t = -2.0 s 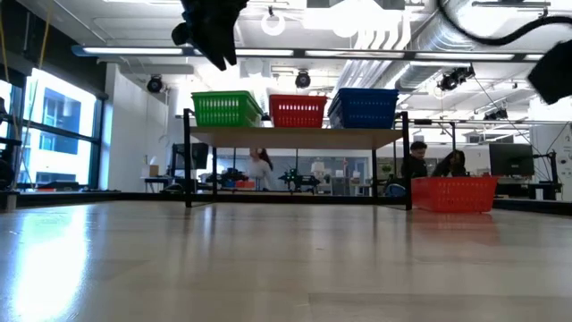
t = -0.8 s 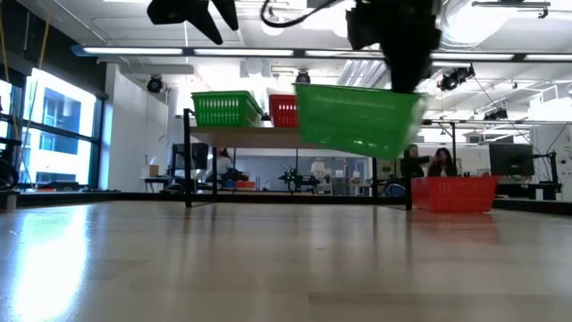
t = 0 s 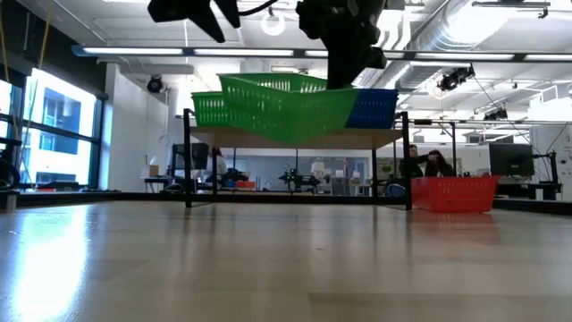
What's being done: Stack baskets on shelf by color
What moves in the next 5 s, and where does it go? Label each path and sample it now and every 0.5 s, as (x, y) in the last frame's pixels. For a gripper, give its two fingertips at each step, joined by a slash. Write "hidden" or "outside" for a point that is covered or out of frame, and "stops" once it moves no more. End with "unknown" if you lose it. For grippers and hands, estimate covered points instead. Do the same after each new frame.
green plastic basket: (289, 106) (284, 105) (284, 103) (273, 86) (265, 82) (256, 78) (248, 74) (235, 30) (225, 43) (228, 56) (230, 68)
left gripper: (223, 42)/(238, 28) (232, 61)/(249, 49) (234, 77)/(250, 68) (241, 70)/(247, 68) (231, 66)/(237, 65) (222, 63)/(226, 61) (212, 60)/(216, 58) (198, 21)/(201, 19) (192, 38)/(195, 37) (194, 53)/(198, 52) (196, 66)/(200, 64)
right gripper: (332, 100)/(337, 102) (328, 99)/(334, 101) (329, 96)/(334, 98) (318, 80)/(324, 81) (322, 63)/(329, 69) (325, 46)/(334, 57) (329, 30)/(339, 45) (336, 25)/(345, 39) (338, 44)/(346, 54) (340, 54)/(348, 62) (341, 55)/(349, 63)

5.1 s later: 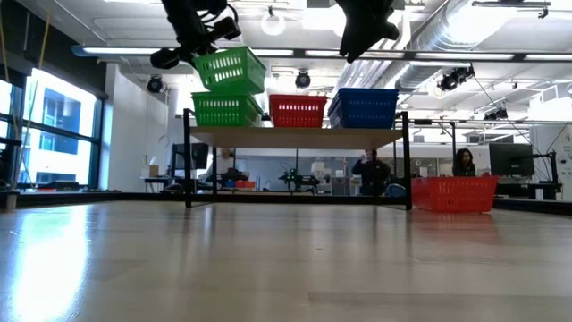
green plastic basket: (230, 71) (226, 79) (227, 84) (228, 87) (229, 99) (228, 104) stops
left gripper: (197, 68)/(200, 66) (194, 75)/(199, 74) (196, 80)/(199, 79) (196, 82)/(202, 81) (198, 88)/(212, 85) (201, 88)/(213, 86) (186, 83)/(196, 81) (191, 63)/(199, 61) (192, 48)/(198, 43) stops
right gripper: (341, 55)/(349, 63) (343, 56)/(351, 63) (343, 56)/(351, 63) (343, 56)/(351, 63) (343, 56)/(351, 63) (343, 56)/(351, 63) (354, 61)/(362, 68) (382, 68)/(395, 72) (420, 83)/(435, 85) (453, 109)/(470, 109) (462, 142)/(479, 142)

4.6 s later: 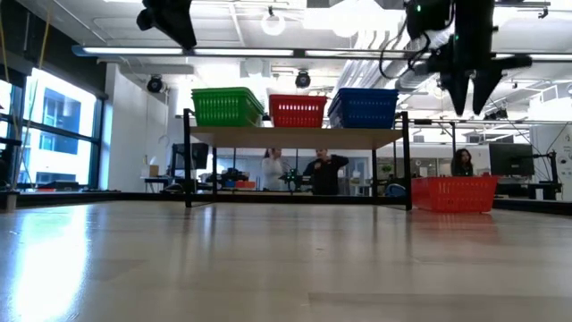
red plastic basket: (453, 194) (453, 194) (453, 194) (453, 194) (451, 190) (453, 166) (446, 122) (408, 84) (370, 46) (325, 23) (310, 42)
right gripper: (459, 115)/(476, 115) (462, 148)/(480, 148) (466, 177)/(484, 177) (471, 187)/(486, 187) (474, 184)/(480, 184) (474, 157)/(479, 157) (466, 114)/(471, 115) (427, 83)/(431, 84) (388, 51)/(391, 53) (341, 34)/(344, 37) (328, 46)/(331, 48)

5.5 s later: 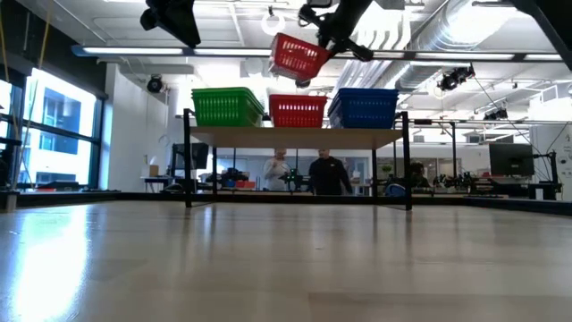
red plastic basket: (299, 58) (297, 74) (297, 84) (297, 87) (297, 89) (297, 97) (298, 106) stops
left gripper: (193, 48)/(199, 43) (193, 48)/(199, 43) (193, 48)/(199, 43) (193, 48)/(199, 43) (193, 48)/(199, 43) (193, 48)/(199, 43) (193, 50)/(199, 44) (190, 57)/(197, 52) (181, 71)/(189, 68) (172, 86)/(180, 84) (171, 92)/(179, 91)
right gripper: (323, 59)/(325, 61) (321, 75)/(324, 76) (320, 86)/(324, 87) (320, 88)/(324, 89) (321, 90)/(324, 90) (318, 91)/(324, 93) (319, 89)/(329, 92) (343, 80)/(354, 82) (369, 79)/(380, 81) (395, 79)/(405, 79) (401, 92)/(412, 92)

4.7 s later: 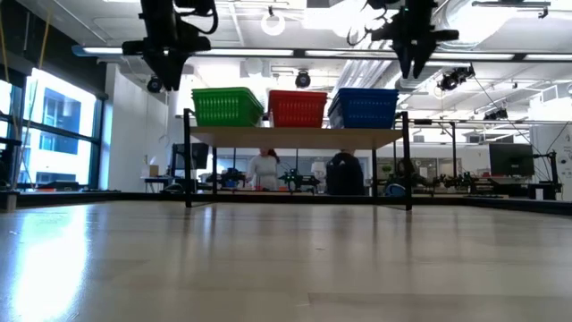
left gripper: (169, 91)/(177, 90) (172, 93)/(180, 92) (176, 93)/(184, 92) (181, 105)/(189, 104) (190, 102)/(199, 100) (183, 83)/(191, 81) (180, 72)/(188, 69) (179, 68)/(187, 64) stops
right gripper: (405, 79)/(416, 79) (398, 100)/(410, 101) (393, 108)/(405, 109) (391, 106)/(403, 109) (391, 106)/(403, 109) (391, 79)/(401, 81) (347, 28)/(357, 33) (313, 2)/(322, 7) (307, 56)/(314, 63) (297, 85)/(303, 89) (301, 91)/(307, 95)

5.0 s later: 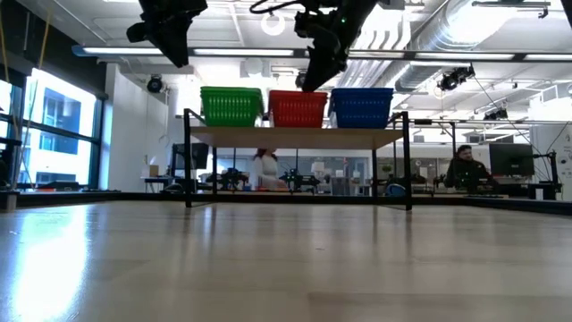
left gripper: (179, 68)/(187, 64) (179, 68)/(187, 64) (178, 63)/(186, 59) (170, 44)/(175, 36) (165, 56)/(170, 47) (162, 76)/(165, 66) (159, 91)/(162, 81) stops
right gripper: (301, 91)/(307, 95) (299, 90)/(304, 94) (304, 69)/(310, 73) outside outside outside outside (459, 30)/(451, 45) (451, 55)/(444, 68) (442, 80)/(437, 91) (442, 80)/(437, 91)

